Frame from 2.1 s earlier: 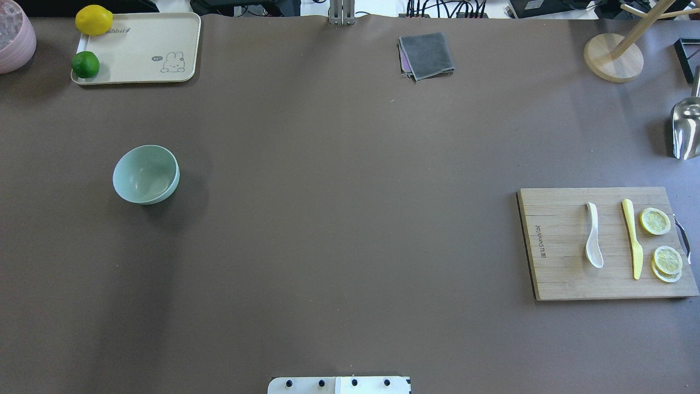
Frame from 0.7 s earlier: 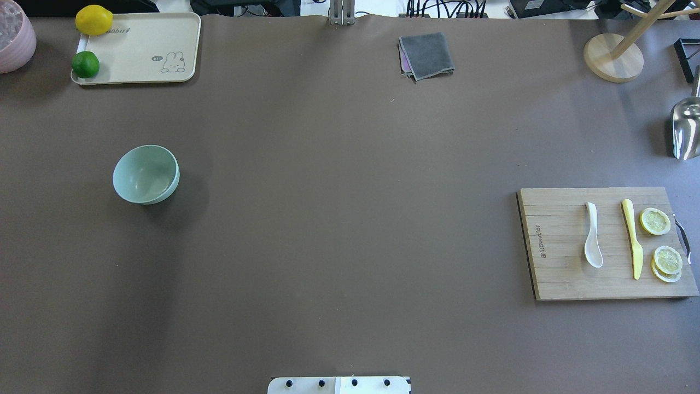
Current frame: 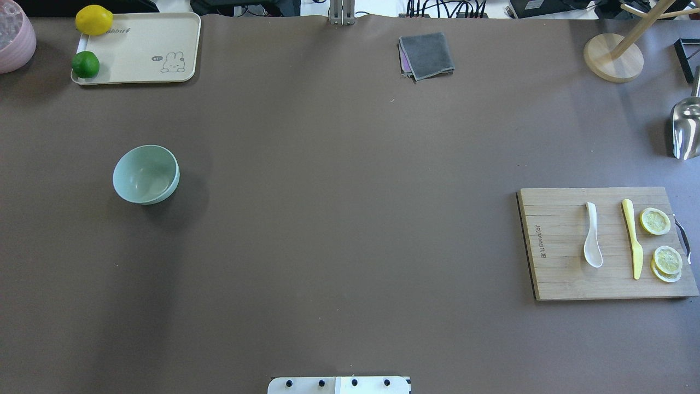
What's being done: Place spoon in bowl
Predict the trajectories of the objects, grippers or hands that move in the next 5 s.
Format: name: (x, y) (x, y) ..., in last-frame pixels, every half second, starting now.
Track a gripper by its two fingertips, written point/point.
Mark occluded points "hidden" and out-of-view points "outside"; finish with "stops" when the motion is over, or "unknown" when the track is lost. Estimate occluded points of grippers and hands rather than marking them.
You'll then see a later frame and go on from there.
light green bowl: (145, 174) (145, 174) (145, 174) (145, 174) (145, 174) (147, 173) (149, 173) (151, 172) (168, 162) (226, 151) (283, 161)
robot's left gripper: outside outside outside outside outside/(38, 159) (75, 159)/(110, 163) (99, 161)/(130, 165) (117, 167)/(133, 169) (138, 162)/(139, 162) (195, 151)/(196, 151) (255, 170)/(257, 169)
robot's right gripper: outside outside outside (690, 191)/outside (669, 190)/outside (647, 197)/(684, 192) (633, 204)/(670, 199) (616, 207)/(652, 201) (603, 213)/(639, 208) (587, 212)/(623, 210) (572, 213)/(607, 214)

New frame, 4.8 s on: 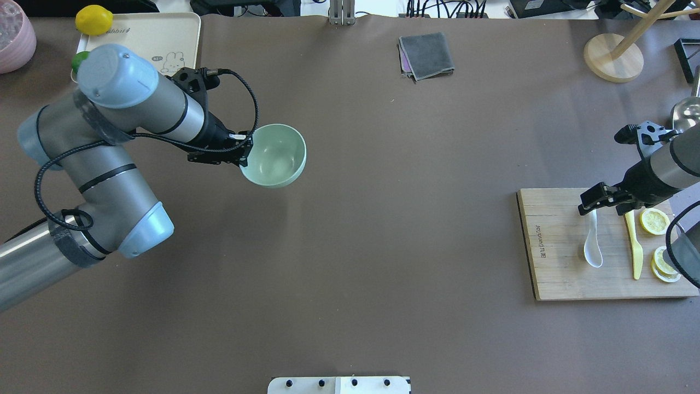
light green bowl: (272, 155) (302, 171) (321, 182) (328, 194) (332, 207) (334, 210) stops
white ceramic spoon: (593, 238) (593, 238) (593, 236) (578, 225) (557, 211) (495, 204) (418, 199) (355, 195) (349, 199) (343, 202) (339, 204)
robot's left gripper: (240, 162)/(242, 162) (272, 179)/(274, 178) (291, 189)/(293, 188) (299, 204)/(300, 203) (302, 215)/(305, 214) (292, 218)/(320, 214) (247, 194)/(287, 190) (154, 183)/(195, 185) (119, 183)/(160, 187) (120, 182)/(161, 186) (107, 174)/(148, 177)
robot's right gripper: (579, 213)/(615, 212) (570, 218)/(601, 220) (576, 220)/(590, 221) (575, 219)/(581, 220) (550, 198)/(556, 199) (489, 183)/(497, 184) (414, 186)/(421, 187) (347, 166)/(354, 168) (337, 159)/(344, 162) (329, 165)/(347, 171) (364, 150)/(403, 165)

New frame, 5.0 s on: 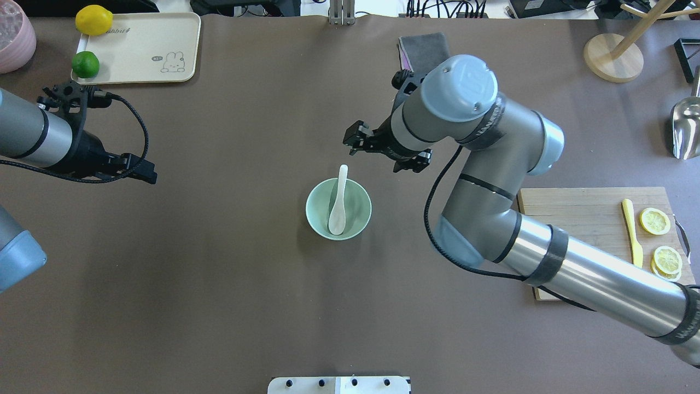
robot's left gripper: (110, 175)/(151, 179) (12, 148)/(56, 160) outside outside outside outside outside stops
robot's right gripper: (356, 152)/(395, 168) (493, 139)/(532, 147) (648, 152)/(687, 150) outside outside outside outside outside outside outside outside

